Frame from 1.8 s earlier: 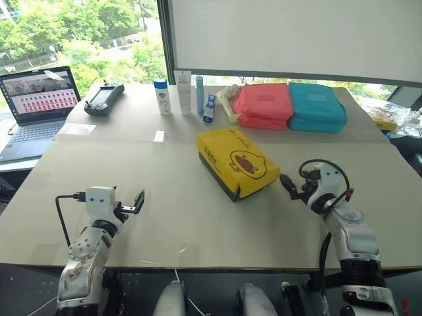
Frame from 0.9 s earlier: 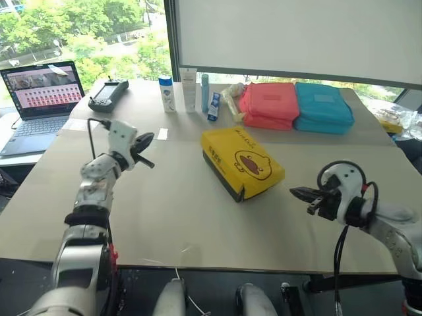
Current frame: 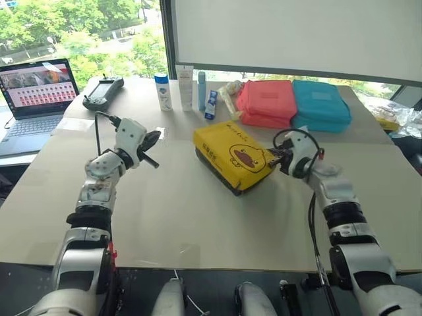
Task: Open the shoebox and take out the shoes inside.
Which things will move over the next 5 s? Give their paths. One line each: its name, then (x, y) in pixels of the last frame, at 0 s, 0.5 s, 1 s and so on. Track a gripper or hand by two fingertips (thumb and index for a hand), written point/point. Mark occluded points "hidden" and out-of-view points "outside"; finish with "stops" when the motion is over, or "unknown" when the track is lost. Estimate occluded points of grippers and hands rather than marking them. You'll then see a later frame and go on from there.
yellow shoebox: (235, 157) (206, 160) (206, 160) (198, 160) (196, 160) (200, 159) (201, 159) (206, 159) (211, 159) (213, 154) (210, 145)
left gripper: (160, 131)/(161, 132) (152, 135)/(154, 136) (152, 144)/(153, 145) (158, 169)/(159, 170) (134, 159)/(136, 161) (113, 124)/(115, 126) (150, 139)/(151, 140) (162, 147)/(163, 148) (175, 155)/(175, 157) (166, 161)/(167, 163) (154, 154)/(155, 155)
right gripper: (266, 149)/(265, 151) (235, 168)/(234, 170) (244, 149)/(243, 151) (204, 145)/(203, 147) (206, 145)/(204, 147) (247, 169)/(246, 171) (251, 199)/(250, 201) (243, 199)/(243, 201) (236, 199)/(235, 201) (231, 187)/(230, 189) (242, 161)/(241, 163)

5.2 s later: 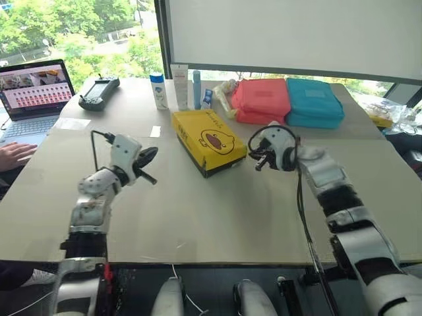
yellow shoebox: (208, 142) (210, 142) (198, 165) (187, 189) (187, 193) (190, 193) (192, 187) (197, 185) (198, 184) (198, 184) (196, 189)
left gripper: (157, 147)/(158, 149) (189, 151)/(191, 153) (174, 171)/(175, 173) (159, 192)/(159, 194) (158, 203)/(159, 205) (171, 214)/(171, 216) (185, 216)/(186, 218) (141, 215)/(142, 217) (136, 178)/(137, 180) (163, 169)/(164, 171) (157, 196)/(158, 198)
right gripper: (249, 153)/(249, 155) (233, 136)/(232, 138) (227, 167)/(226, 169) (221, 199)/(220, 201) (218, 189)/(217, 191) (208, 168)/(208, 170) (204, 151)/(203, 153) (245, 147)/(245, 149) (264, 172)/(264, 174) (251, 178)/(250, 180) (236, 163)/(235, 165)
human hand: (17, 143)/(37, 145) (13, 142)/(28, 142) (15, 132)/(28, 135) (17, 123)/(28, 127) (14, 120)/(26, 125) (8, 121)/(22, 126) (5, 123)/(20, 129) (7, 134)/(19, 136) (13, 141)/(28, 141) (8, 144)/(22, 145) (8, 145)/(22, 147)

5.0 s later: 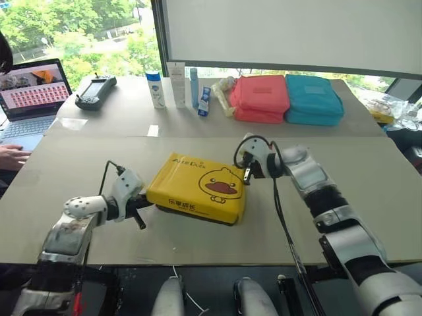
yellow shoebox: (196, 189) (199, 190) (204, 186) (208, 185) (208, 185) (204, 185) (200, 179) stops
left gripper: (157, 196)/(158, 198) (154, 182)/(154, 184) (163, 185)/(164, 187) (132, 179)/(137, 185) (129, 174)/(142, 203) (111, 190)/(125, 222) (96, 212)/(111, 245) (110, 211)/(125, 244) (124, 202)/(140, 232) (124, 197)/(142, 223) (121, 201)/(140, 227)
right gripper: (236, 163)/(235, 165) (292, 162)/(291, 164) (242, 162)/(241, 164) (266, 159)/(264, 162) (293, 180)/(286, 199) (266, 170)/(263, 181) (232, 145)/(231, 149) (231, 144)/(230, 147) (216, 159)/(219, 182) (217, 165)/(222, 188) (224, 160)/(232, 185)

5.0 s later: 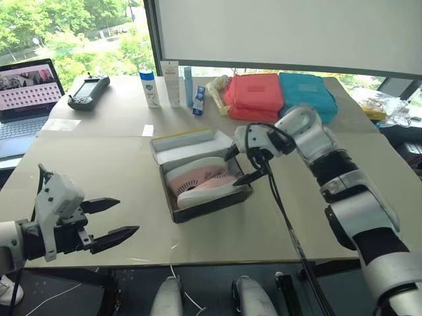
pink shoe: (212, 191) (212, 193) (212, 193) (211, 193) (209, 192) (208, 192) (206, 163) (304, 101) (305, 138) (299, 153) (302, 155)
left gripper: (121, 201)/(140, 227) (121, 203)/(140, 228) (123, 203)/(143, 228) (124, 203)/(143, 228) (123, 203)/(142, 228) (122, 203)/(141, 228) (123, 199)/(142, 224) (130, 193)/(146, 218) (138, 188)/(152, 214) (133, 192)/(148, 217) (123, 195)/(141, 219)
right gripper: (224, 160)/(232, 185) (210, 156)/(217, 182) (190, 169)/(193, 196) (189, 176)/(190, 199) (192, 179)/(191, 198) (195, 182)/(193, 197) (200, 143)/(191, 153) (291, 83)/(287, 91) (291, 132)/(284, 141) (259, 118)/(247, 141) (205, 135)/(207, 164)

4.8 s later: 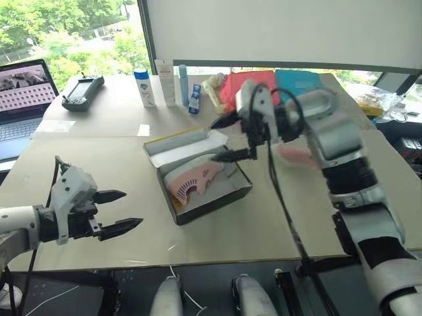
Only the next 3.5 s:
yellow shoebox: (201, 179) (201, 179) (201, 179) (196, 181) (181, 182) stops
pink shoe: (194, 178) (194, 178) (194, 178) (191, 174) (200, 143) (234, 155) (268, 166) (295, 176)
left gripper: (127, 194)/(144, 219) (118, 196)/(138, 220) (119, 197)/(138, 221) (120, 194)/(140, 218) (131, 188)/(147, 213) (129, 186)/(146, 209) (128, 184)/(145, 206) (111, 178)/(133, 194)
right gripper: (210, 128)/(210, 159) (197, 145)/(201, 172) (206, 160)/(207, 182) (204, 149)/(202, 162) (216, 125)/(217, 132) (258, 125)/(252, 135) (301, 126)/(287, 138) (344, 122)/(323, 134)

